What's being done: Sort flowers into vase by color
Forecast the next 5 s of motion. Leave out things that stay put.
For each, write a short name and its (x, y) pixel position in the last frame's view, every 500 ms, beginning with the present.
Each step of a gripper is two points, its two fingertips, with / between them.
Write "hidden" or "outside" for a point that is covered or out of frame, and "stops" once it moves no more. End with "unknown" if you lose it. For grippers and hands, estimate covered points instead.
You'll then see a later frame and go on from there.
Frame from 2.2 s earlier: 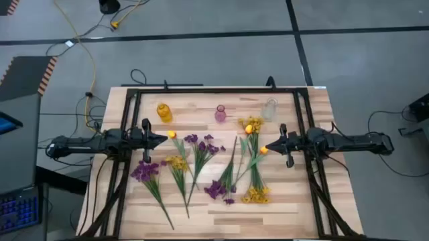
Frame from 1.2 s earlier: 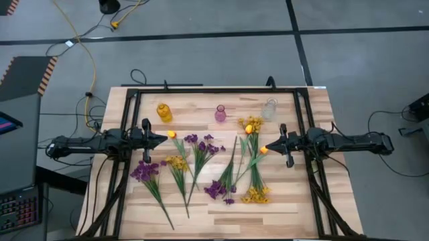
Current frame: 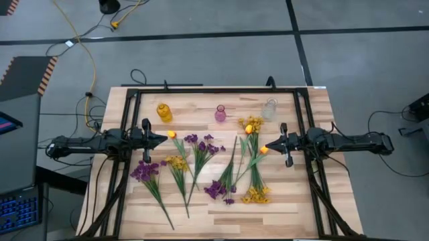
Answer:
robot's right gripper: (266, 147)/(265, 146) (266, 147)/(265, 145) (267, 149)/(265, 141) (267, 150)/(265, 139) (267, 149)/(265, 138) (267, 144)/(267, 134) (264, 155)/(263, 144) (255, 145)/(260, 136) (254, 141)/(261, 135) (252, 142)/(260, 137) (250, 144)/(259, 139)

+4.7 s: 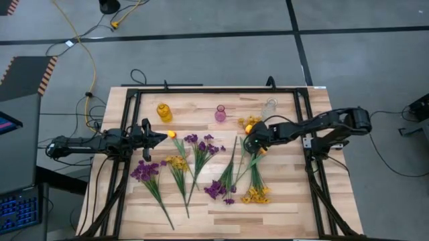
yellow flower bunch: (253, 139) (252, 139) (250, 138) (250, 131) (255, 115) (260, 100) (266, 86) (273, 82) (281, 77) (281, 76) (273, 79)
robot's right gripper: (251, 143)/(260, 138) (251, 143)/(258, 139) (253, 141)/(254, 140) (252, 134)/(253, 133) (249, 123)/(250, 122) (253, 112)/(254, 110) (266, 94)/(268, 93) (277, 85)/(278, 83) (281, 81)/(282, 80) (278, 83)/(280, 82) (269, 88)/(271, 87)

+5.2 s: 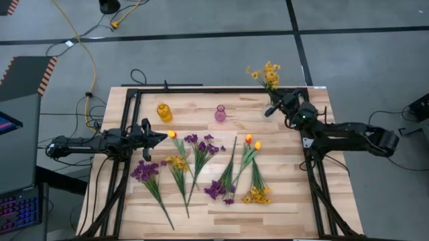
yellow flower bunch: (269, 81) (269, 81) (269, 83) (269, 89) stops
robot's left gripper: (168, 136)/(168, 136) (168, 136)/(168, 136) (168, 136)/(168, 136) (168, 136)/(168, 136) (167, 133)/(167, 133) (164, 125)/(166, 131) (160, 121)/(161, 127) (160, 121)/(161, 126) (160, 121)/(161, 126) (160, 120)/(161, 126) (157, 118)/(158, 124)
robot's right gripper: (268, 89)/(269, 88) (268, 89)/(270, 88) (267, 90)/(271, 87) (264, 93)/(272, 87) (263, 96)/(271, 91) (264, 96)/(272, 91) (261, 98)/(269, 93) (262, 98)/(269, 92) (268, 101)/(276, 96) (273, 104)/(282, 99) (275, 106)/(283, 101)

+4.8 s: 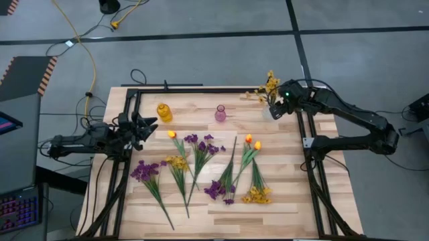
robot's left gripper: (158, 119)/(159, 125) (160, 119)/(162, 125) (181, 126)/(184, 131) (198, 137)/(201, 143) (199, 152)/(202, 157) (197, 152)/(201, 157) (191, 151)/(198, 158) (194, 159)/(201, 166) (196, 159)/(203, 166) (198, 160)/(200, 162) (201, 160)/(202, 160)
robot's right gripper: (275, 106)/(283, 101) (273, 109)/(281, 104) (270, 115)/(277, 108) (268, 119)/(275, 112) (268, 120)/(274, 113) (268, 120)/(274, 113) (268, 120)/(274, 113) (268, 120)/(275, 113) (268, 120)/(275, 113) (268, 120)/(275, 113) (274, 117)/(280, 110)

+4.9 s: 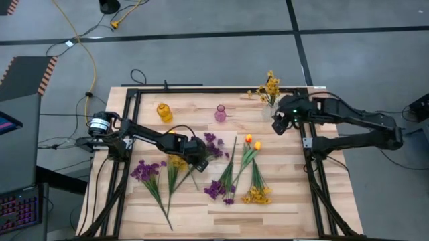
purple flower bunch: (204, 155) (214, 146) (225, 124) (225, 99) (217, 78) (213, 71) (214, 71) (215, 73) (216, 74) (217, 76) (220, 79)
robot's left gripper: (200, 160)/(200, 161) (211, 152)/(212, 152) (223, 132)/(223, 132) (224, 105)/(225, 105) (217, 85)/(217, 86) (213, 77)/(213, 78) (214, 79)/(214, 79) (216, 81)/(216, 81) (216, 81)/(217, 81) (219, 83)/(219, 83) (221, 85)/(221, 85)

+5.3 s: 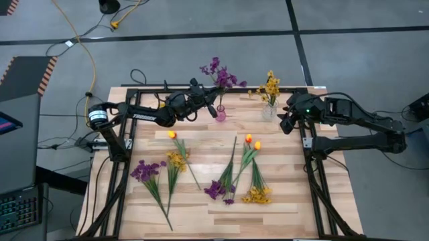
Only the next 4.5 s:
purple flower bunch: (222, 82) (223, 85) (224, 87) (227, 94) stops
robot's left gripper: (221, 87)/(222, 88) (221, 88)/(222, 89) (222, 91)/(223, 92) (220, 89)/(224, 94) (219, 90)/(223, 97) (207, 93)/(211, 101) (192, 110)/(196, 117) (183, 142)/(187, 148) (175, 169)/(181, 173) (170, 174)/(177, 179)

